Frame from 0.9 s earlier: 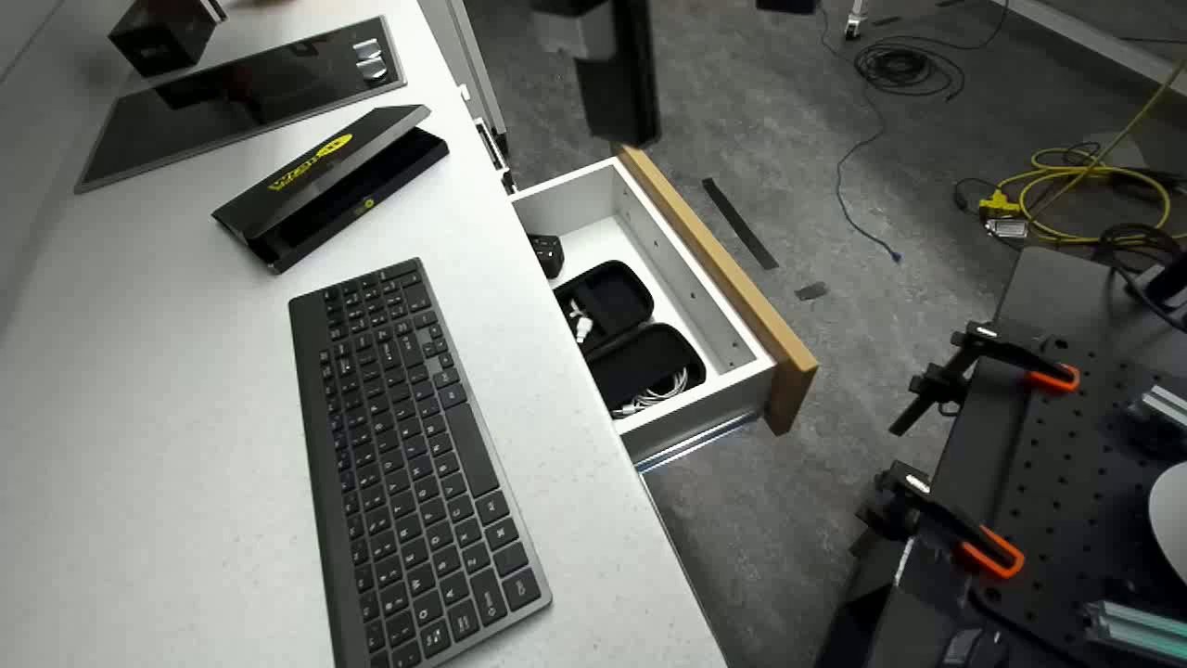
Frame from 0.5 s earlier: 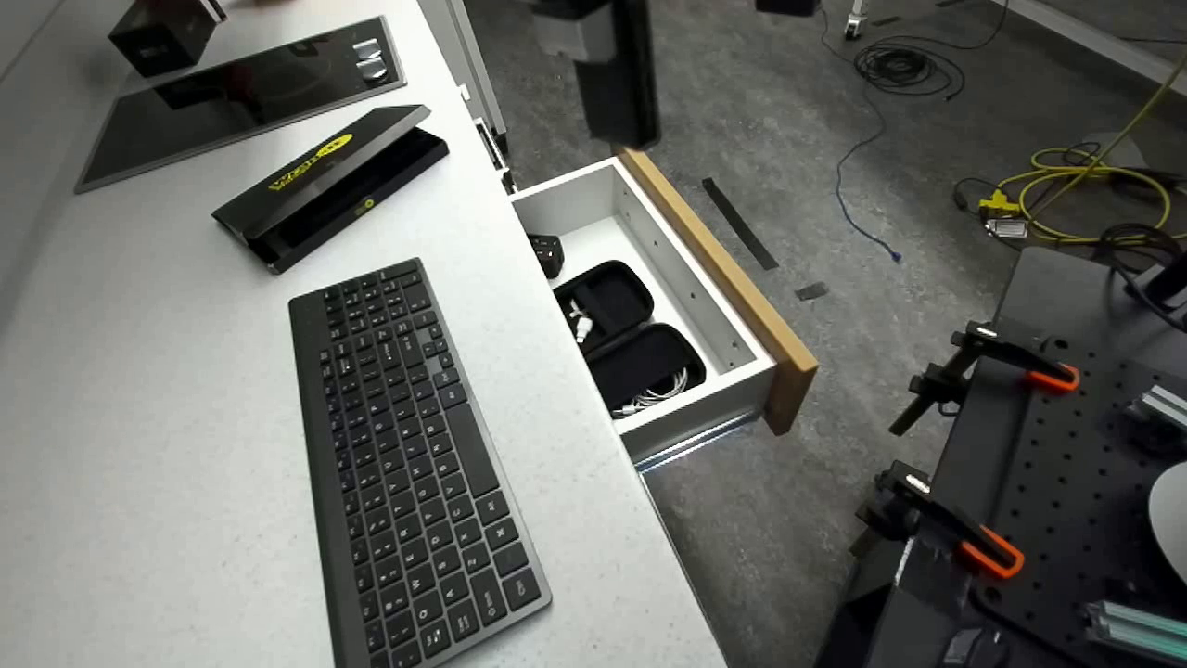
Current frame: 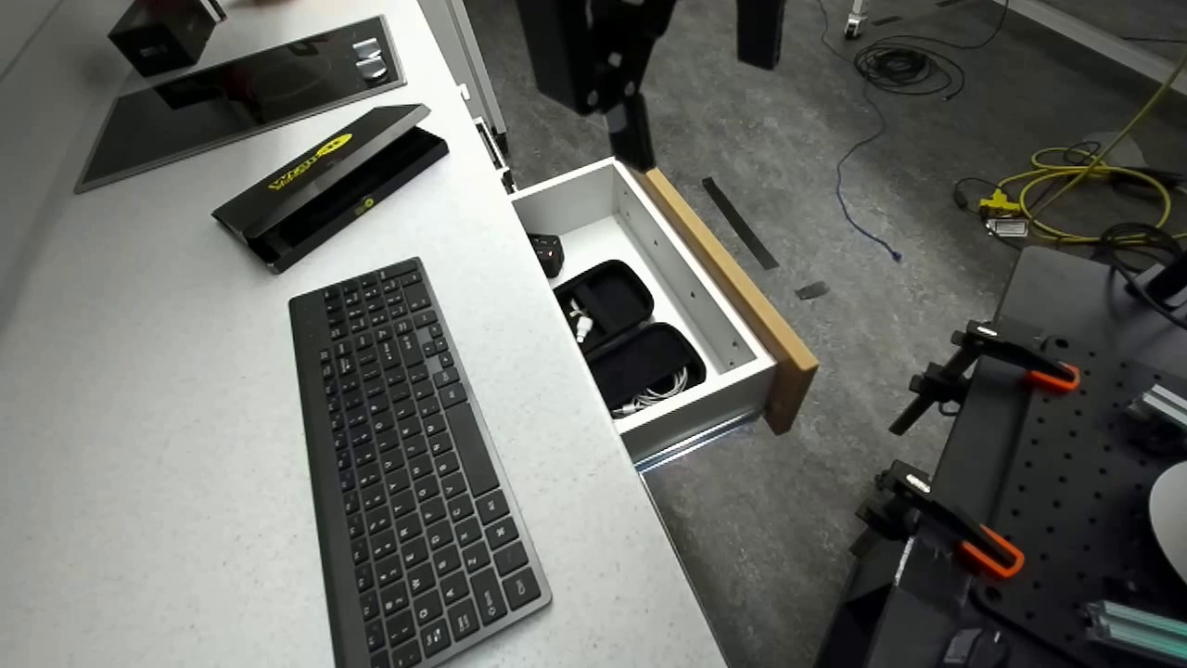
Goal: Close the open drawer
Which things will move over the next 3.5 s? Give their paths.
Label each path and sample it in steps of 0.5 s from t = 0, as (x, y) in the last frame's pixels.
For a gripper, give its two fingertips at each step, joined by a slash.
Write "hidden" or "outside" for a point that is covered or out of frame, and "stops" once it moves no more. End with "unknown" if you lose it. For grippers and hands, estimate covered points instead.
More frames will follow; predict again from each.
robot gripper: (642, 169)/(759, 67) (697, 169)/(790, 112) (713, 160)/(805, 111) (728, 179)/(815, 139) (745, 207)/(824, 180) (718, 237)/(785, 220) (634, 293)/(703, 270) (588, 323)/(658, 297)

